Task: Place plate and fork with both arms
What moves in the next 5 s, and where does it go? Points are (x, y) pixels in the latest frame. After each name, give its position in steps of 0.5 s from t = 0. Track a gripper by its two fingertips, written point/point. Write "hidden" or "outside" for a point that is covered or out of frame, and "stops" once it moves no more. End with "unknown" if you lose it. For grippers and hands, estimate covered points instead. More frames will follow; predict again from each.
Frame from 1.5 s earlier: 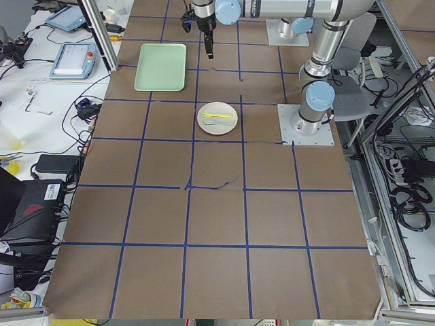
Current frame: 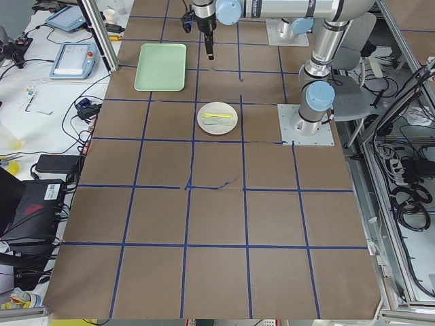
white round plate: (217, 118) (217, 118) (217, 118) (217, 118) (217, 118) (217, 118) (217, 118) (217, 118) (211, 114) (195, 97) (175, 71)
yellow plastic fork: (217, 115) (217, 115) (217, 115) (217, 115) (217, 115) (217, 115) (217, 115) (217, 115) (210, 111) (205, 107) hidden
pale green spoon: (218, 122) (218, 122) (218, 122) (218, 122) (218, 122) (218, 122) (218, 122) (218, 122) (212, 118) (206, 113) hidden
robot's left gripper: (212, 60)/(211, 47) (211, 61)/(210, 48) (209, 67)/(208, 54) (209, 101)/(207, 86) (213, 133)/(213, 117) (218, 142)/(217, 128) (221, 142)/(220, 130) (221, 137)/(221, 135) (215, 133)/(215, 132) (198, 110)/(197, 109) (176, 81)/(176, 81)

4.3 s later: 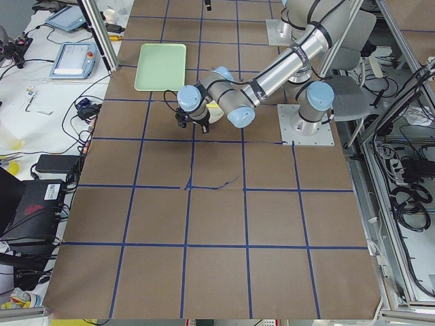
white round plate: (205, 109) (185, 84) (166, 60) stops
yellow plastic fork: (205, 107) hidden hidden hidden hidden hidden hidden hidden (163, 62) stops
pale green spoon: (206, 113) hidden hidden hidden hidden (166, 67) stops
robot's left gripper: (208, 124)/(208, 124) (185, 91)/(185, 90) (168, 78)/(168, 78) (164, 77)/(164, 76) (167, 76)/(167, 76) (168, 80)/(166, 71) (174, 77)/(170, 63) (184, 80)/(184, 67) (195, 70)/(194, 56) (200, 67)/(199, 53) (201, 68)/(200, 54)
robot's right gripper: (208, 12)/(208, 2) (208, 12)/(208, 2) (208, 12)/(208, 2) (209, 12)/(208, 2) (208, 12)/(208, 2) (206, 13)/(205, 3) (185, 21)/(185, 11) (173, 36)/(173, 28) (171, 50)/(171, 44) (166, 58)/(166, 53) (164, 61)/(163, 57)

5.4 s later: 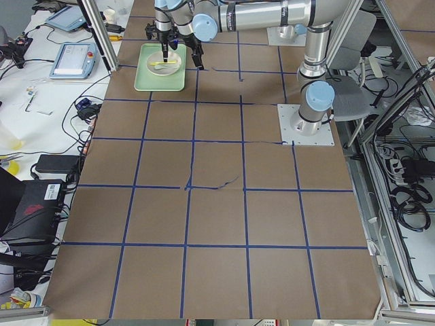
yellow plastic fork: (163, 62) (163, 62) (162, 61) (161, 57) (159, 52) (159, 48) stops
robot's left gripper: (202, 70)/(201, 56) (203, 70)/(202, 57) (203, 70)/(202, 56) (203, 70)/(202, 56) (203, 70)/(202, 56) (203, 70)/(202, 56) (203, 70)/(202, 56) (203, 70)/(202, 56) (195, 69)/(194, 55) (193, 64)/(192, 50) (200, 60)/(199, 47)
robot's right gripper: (165, 64)/(164, 59) (166, 65)/(165, 62) (166, 65)/(166, 63) (164, 61)/(164, 59) (161, 53)/(161, 51) (161, 49)/(161, 47) (163, 51)/(164, 50) (167, 48)/(168, 43) (183, 26)/(183, 17) (196, 4)/outside (203, 2)/outside

